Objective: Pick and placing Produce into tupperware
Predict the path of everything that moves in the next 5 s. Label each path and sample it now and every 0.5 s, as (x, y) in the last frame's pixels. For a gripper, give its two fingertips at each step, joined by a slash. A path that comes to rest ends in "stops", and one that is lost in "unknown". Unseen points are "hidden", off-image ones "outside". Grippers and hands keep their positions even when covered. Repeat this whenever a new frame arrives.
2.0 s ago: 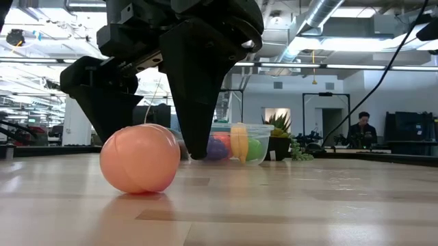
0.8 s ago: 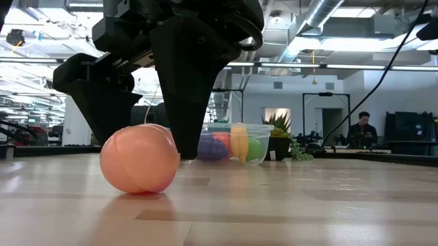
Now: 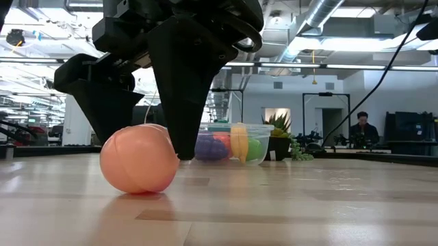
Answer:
toy peach: (140, 159) (141, 159) (140, 159) (187, 109) (235, 57) (258, 25) (257, 19) (247, 38) (239, 58) (229, 77) (218, 97)
robot's left gripper: (122, 166)/(179, 158) (128, 165)/(171, 158) (127, 164)/(168, 159) (172, 120)/(214, 103) (220, 71)/(259, 47) (243, 39)/(280, 11) (247, 26)/(278, 5) (231, 46)/(255, 39) (231, 59)/(250, 57) (223, 75)/(239, 77) (210, 98)/(224, 103)
robot's right gripper: outside/(422, 36) outside/(422, 37) outside/(422, 37) outside/(422, 37) outside/(423, 37) outside/(423, 36) outside/(424, 37) outside/(425, 37) outside/(425, 37) outside/(430, 39) outside/(431, 40)

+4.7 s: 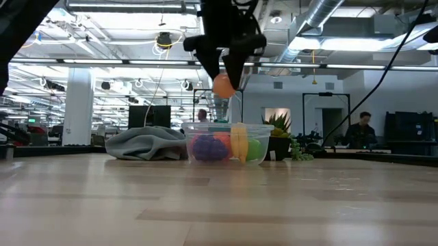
toy peach: (224, 85) (214, 104) (207, 118) (204, 122) (202, 123) (200, 128) stops
robot's left gripper: (218, 83)/(233, 87) (206, 105)/(220, 111) (201, 119)/(215, 125) (199, 120)/(214, 127) (195, 117)/(212, 127) (204, 105)/(223, 114) (239, 39)/(260, 41) outside outside outside outside
robot's right gripper: outside/(430, 39) outside/(431, 39) outside/(431, 40) outside/(430, 39) outside/(430, 39) outside/(430, 38) outside/(430, 38) outside/(422, 41) outside outside outside

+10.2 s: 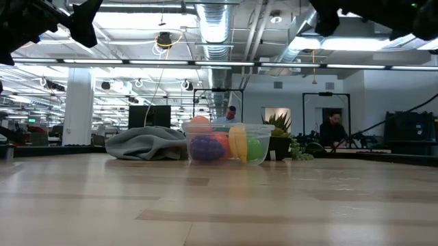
robot's left gripper: outside outside outside (105, 0)/outside (107, 3)/outside (107, 4)/outside (107, 19)/outside (116, 40)/(92, 15) (114, 60)/(92, 41) (112, 66)/(85, 47) (112, 72)/(86, 52)
robot's right gripper: outside outside outside/(334, 13) outside outside outside/(361, 4) (369, 17)/(351, 40) (367, 30)/(350, 53) (362, 35)/(348, 57) (365, 38)/(349, 60) (383, 33)/(360, 58)

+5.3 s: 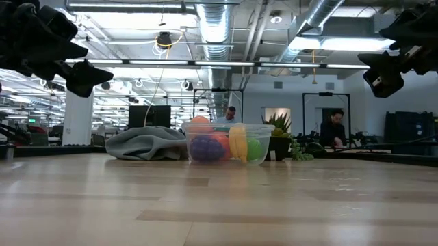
robot's left gripper: (111, 78)/(87, 57) (112, 78)/(87, 58) (120, 58)/(100, 56) (117, 56)/(89, 47) (120, 82)/(104, 70) (118, 43)/(91, 23) (94, 19)/outside (107, 26)/(72, 2) (113, 37)/(88, 20) (109, 49)/(78, 37) (111, 53)/(83, 41)
robot's right gripper: (382, 35)/(359, 59) (383, 36)/(359, 58) (383, 38)/(358, 56) (372, 43)/(351, 59) (363, 44)/(348, 64) (365, 31)/(348, 52) (370, 27)/(351, 48) (362, 30)/(348, 50) stops

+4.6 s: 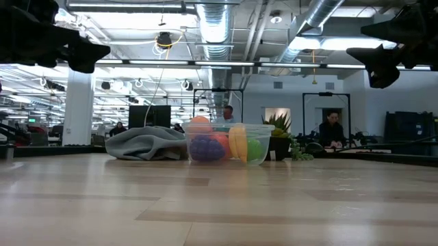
robot's right gripper: (363, 30)/(348, 51) (365, 34)/(349, 55) (384, 37)/(358, 52) (384, 39)/(358, 52) (363, 49)/(346, 59) stops

